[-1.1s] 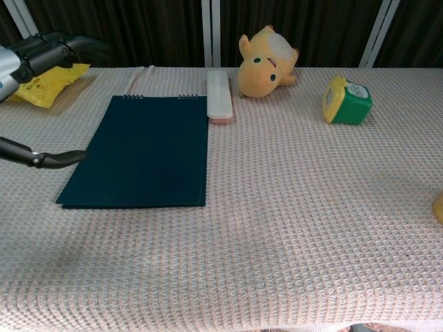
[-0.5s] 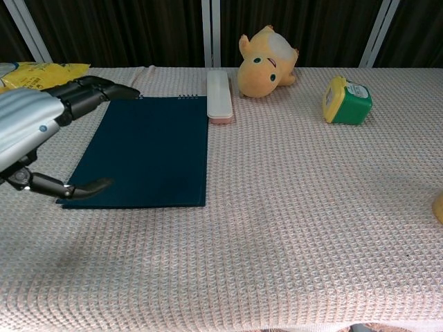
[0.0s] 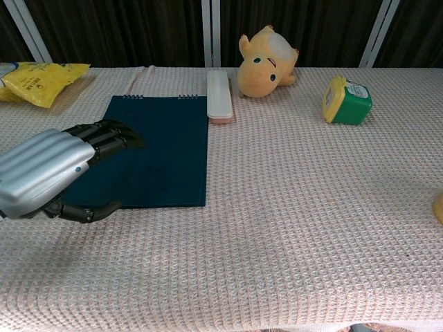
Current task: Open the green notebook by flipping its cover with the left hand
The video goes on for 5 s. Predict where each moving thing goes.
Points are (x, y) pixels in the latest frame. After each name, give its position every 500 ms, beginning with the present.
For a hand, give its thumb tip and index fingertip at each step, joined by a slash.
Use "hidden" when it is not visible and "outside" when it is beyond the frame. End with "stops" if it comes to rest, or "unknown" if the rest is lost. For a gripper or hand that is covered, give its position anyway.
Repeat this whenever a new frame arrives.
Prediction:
dark green spiral notebook: (144, 152) (144, 152) (144, 152) (144, 150) (144, 147) (144, 143) (143, 141) (134, 166) (112, 198) (106, 185) (110, 158)
left robot hand: (122, 203)/(145, 146) (121, 207)/(148, 158) (122, 208)/(149, 164) (120, 206)/(144, 169) (119, 197)/(133, 177) (119, 185)/(122, 182) (120, 165)/(123, 161) (92, 189)/(96, 185) (41, 219)/(46, 215) (49, 135)/(54, 130) (81, 24)/(84, 17)

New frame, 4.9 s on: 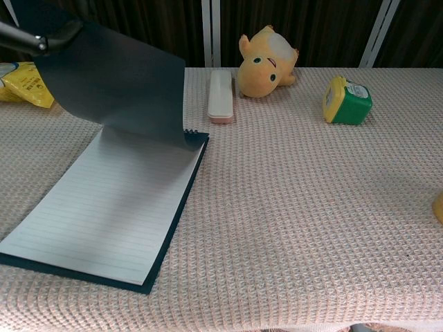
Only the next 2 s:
dark green spiral notebook: (107, 159) (125, 151) (125, 148) (126, 170) (126, 174)
robot's left hand: (81, 21) outside outside outside outside

